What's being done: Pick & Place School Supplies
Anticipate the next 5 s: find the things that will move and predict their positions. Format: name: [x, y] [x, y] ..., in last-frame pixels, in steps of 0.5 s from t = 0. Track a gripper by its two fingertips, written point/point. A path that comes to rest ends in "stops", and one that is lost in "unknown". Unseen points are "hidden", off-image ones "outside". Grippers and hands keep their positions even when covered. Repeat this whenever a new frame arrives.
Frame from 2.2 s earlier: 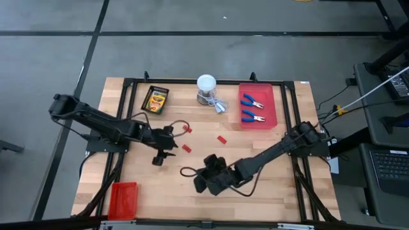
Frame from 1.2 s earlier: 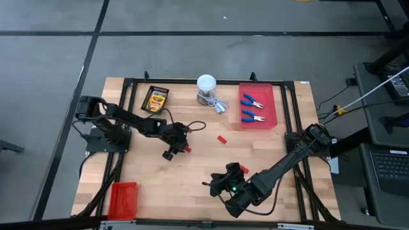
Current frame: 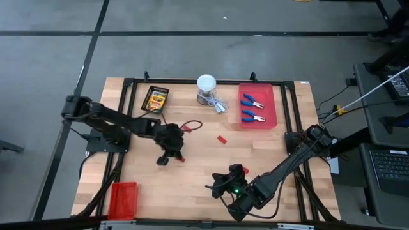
small red block: [180, 158] [179, 156] [177, 155] [176, 153] [176, 153] hidden [148, 170] hidden hidden hidden hidden
robot's left gripper: [181, 158]/[181, 159] [172, 158]/[172, 159] [177, 154]/[177, 159] [177, 153]/[177, 159] [173, 149]/[174, 154] [174, 149]/[174, 150] [151, 170]/[151, 170] [123, 188]/[123, 188] [123, 194]/[123, 195] [123, 191]/[120, 197] [123, 184]/[120, 193]

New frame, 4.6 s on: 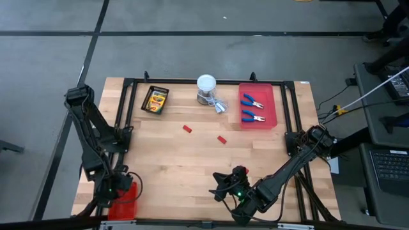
robot's left gripper: [122, 190]/[119, 197] [123, 187]/[120, 196] [138, 178]/[133, 186] [150, 173]/[148, 177] [144, 178]/[144, 178] [140, 183]/[140, 183] [144, 180]/[143, 181] [155, 168]/[154, 172] [169, 148]/[167, 153] [184, 139]/[181, 143] [186, 132]/[183, 136]

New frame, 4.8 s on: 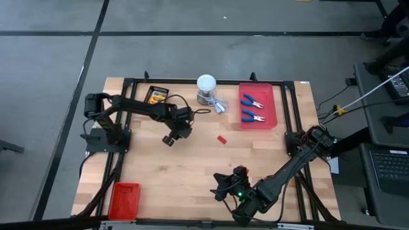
robot's left gripper: [185, 134]/[182, 138] [187, 130]/[184, 134] [188, 128]/[186, 132] [189, 129]/[187, 132] [188, 130]/[187, 131] [189, 131]/[189, 132] [190, 134]/[188, 138] stops

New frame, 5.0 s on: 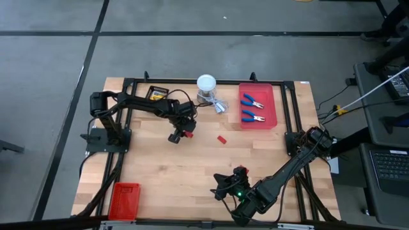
small red block: [189, 134] [189, 132] [188, 131] [183, 134] [166, 151] hidden hidden hidden [127, 202] stops
robot's left gripper: [190, 133]/[187, 137] [189, 134]/[187, 138] [190, 130]/[188, 134] [190, 131]/[189, 132] [169, 149]/[169, 150] [135, 181]/[134, 182] [126, 199]/[125, 201] [128, 189]/[124, 199] [145, 167]/[143, 176] [158, 150]/[154, 159] [161, 146]/[157, 154]
robot's right gripper: [214, 175]/[215, 175] [214, 175]/[215, 175] [214, 175]/[215, 175] [214, 175]/[215, 175] [214, 174]/[215, 174] [214, 173]/[215, 172] [213, 174]/[214, 173] [214, 173]/[215, 172] [239, 162]/[241, 161] [241, 175]/[245, 172] [245, 169]/[249, 167]

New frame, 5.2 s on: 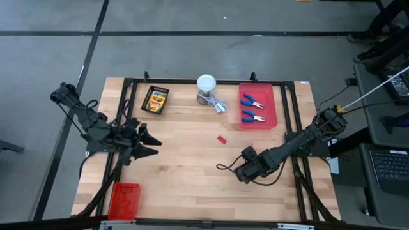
small red block: hidden hidden hidden hidden hidden [190, 164] [185, 166] [184, 165] [184, 165] [184, 166] [175, 170]
robot's left gripper: [161, 144]/[158, 152] [162, 143]/[159, 151] [162, 145]/[158, 152] [162, 144]/[158, 152] [161, 146]/[158, 153] [173, 159]/[170, 167] [182, 164]/[177, 173] [185, 160]/[182, 168] [188, 161]/[186, 167] [186, 165]/[186, 165] [182, 164]/[181, 164]
robot's right gripper: [246, 168]/[250, 166] [240, 169]/[244, 167] [240, 169]/[244, 167] [243, 168]/[248, 166] [235, 168]/[235, 167] [194, 169]/[195, 168] [184, 168]/[184, 168] [182, 168]/[183, 167] [182, 167]/[183, 166] [182, 166]/[182, 165] [181, 163]/[187, 154]

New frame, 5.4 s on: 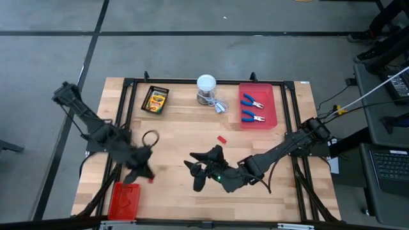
small red block: [151, 180] hidden hidden [123, 205] stops
robot's left gripper: [155, 176]/[155, 177] [130, 199]/[130, 199] [129, 194]/[129, 203] [144, 170]/[143, 179] [158, 155]/[155, 163] [160, 154]/[157, 161] stops
robot's right gripper: [184, 162]/[190, 154] [189, 166]/[195, 159] [190, 167]/[196, 160] [217, 148]/[225, 145] [217, 139]/[223, 135] [226, 147]/[232, 145] [221, 145]/[226, 144] [219, 141]/[224, 139] [217, 142]/[223, 140] [217, 140]/[223, 138] [215, 139]/[220, 137]

